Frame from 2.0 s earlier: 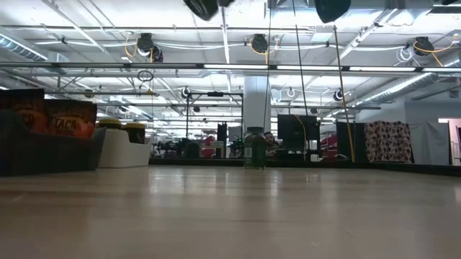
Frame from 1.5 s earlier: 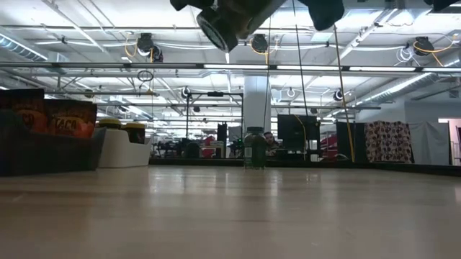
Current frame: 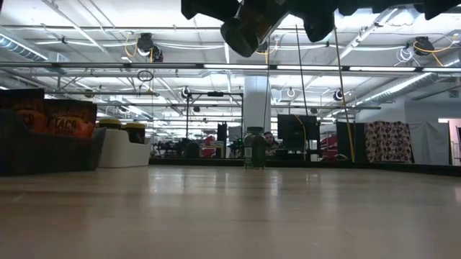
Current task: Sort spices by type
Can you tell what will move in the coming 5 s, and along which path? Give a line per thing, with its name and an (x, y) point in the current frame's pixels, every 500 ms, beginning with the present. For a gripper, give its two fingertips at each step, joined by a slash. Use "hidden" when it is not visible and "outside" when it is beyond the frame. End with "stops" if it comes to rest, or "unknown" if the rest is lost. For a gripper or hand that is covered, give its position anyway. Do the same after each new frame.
robot's left gripper: (253, 26)/(265, 6) (243, 28)/outside outside outside outside outside outside outside outside outside outside
robot's right gripper: outside/(271, 2) outside outside outside outside outside outside outside outside outside outside

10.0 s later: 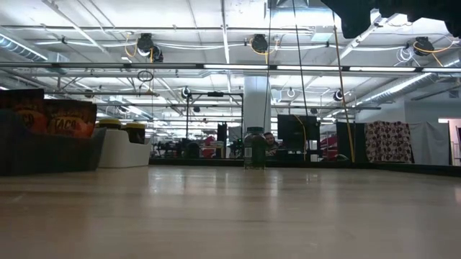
robot's left gripper: outside outside outside outside (116, 25)/(117, 9) (151, 34)/(147, 8) (151, 12)/outside (148, 7)/outside (143, 7)/outside (142, 7)/outside (145, 10)/outside
robot's right gripper: outside outside outside (313, 1)/(304, 22) (276, 68)/(280, 76) (255, 93)/(263, 101) (241, 115)/(251, 120) (241, 124)/(252, 128) (241, 131)/(253, 132) (240, 136)/(252, 136) (238, 136)/(245, 137)

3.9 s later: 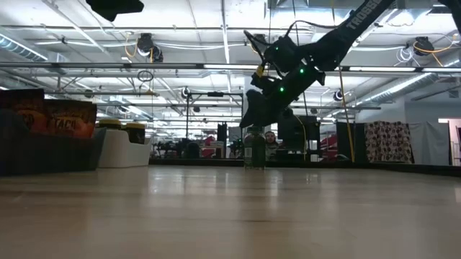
glass spice jar with green label: (255, 148) (254, 148) (250, 148) (229, 141) (210, 121) (230, 114) (265, 123) (261, 126) stops
robot's left gripper: (144, 8)/outside (142, 7)/outside (145, 11)/outside (145, 10)/outside (145, 9)/outside (152, 3)/outside (170, 11)/outside outside outside (271, 31)/outside (280, 73)/(298, 47)
robot's right gripper: (241, 126)/(252, 128) (239, 134)/(251, 135) (242, 137)/(249, 137) (220, 128)/(226, 131) (197, 92)/(201, 102) (218, 76)/(213, 92) (247, 79)/(232, 95) (248, 74)/(225, 91) (281, 1)/(250, 36) (322, 19)/(296, 45) (327, 28)/(302, 50)

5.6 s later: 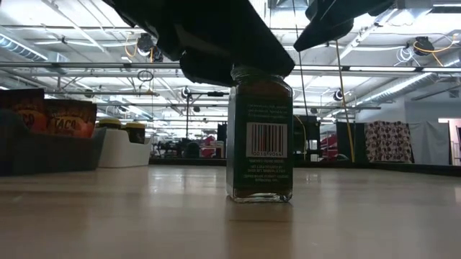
glass spice jar with green label: (260, 127) (260, 127) (260, 127) (260, 127) (260, 127) (238, 96) hidden hidden hidden hidden hidden
robot's left gripper: (275, 86)/(293, 65) (284, 103)/(305, 83) (274, 97)/(290, 78) (270, 97)/(285, 79) (271, 97)/(285, 77) (273, 89)/(281, 73) outside outside outside outside outside
robot's right gripper: (323, 28)/(299, 49) (322, 29)/(299, 49) (323, 30)/(299, 49) (322, 30)/(299, 49) (322, 30)/(299, 49) (322, 30)/(299, 49) (323, 30)/(299, 50) (307, 23)/(287, 43) (289, 23)/(275, 42) stops

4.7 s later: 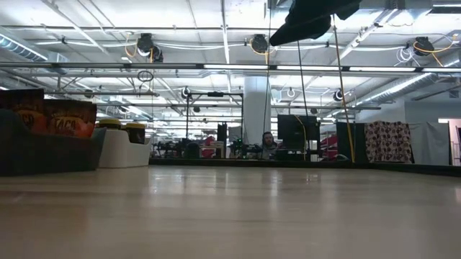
robot's left gripper: outside outside outside outside (6, 5)/outside (54, 87)/(15, 70) (9, 123)/(1, 122) outside outside (127, 62)/(127, 62) outside
robot's right gripper: (287, 26)/(273, 43) (287, 26)/(273, 43) (287, 26)/(273, 42) (284, 29)/(272, 45) (283, 29)/(271, 44) (284, 29)/(272, 45) (285, 30)/(272, 45) (285, 30)/(272, 45) (285, 30)/(272, 45) (276, 18)/(263, 32) (275, 39)/(264, 48)

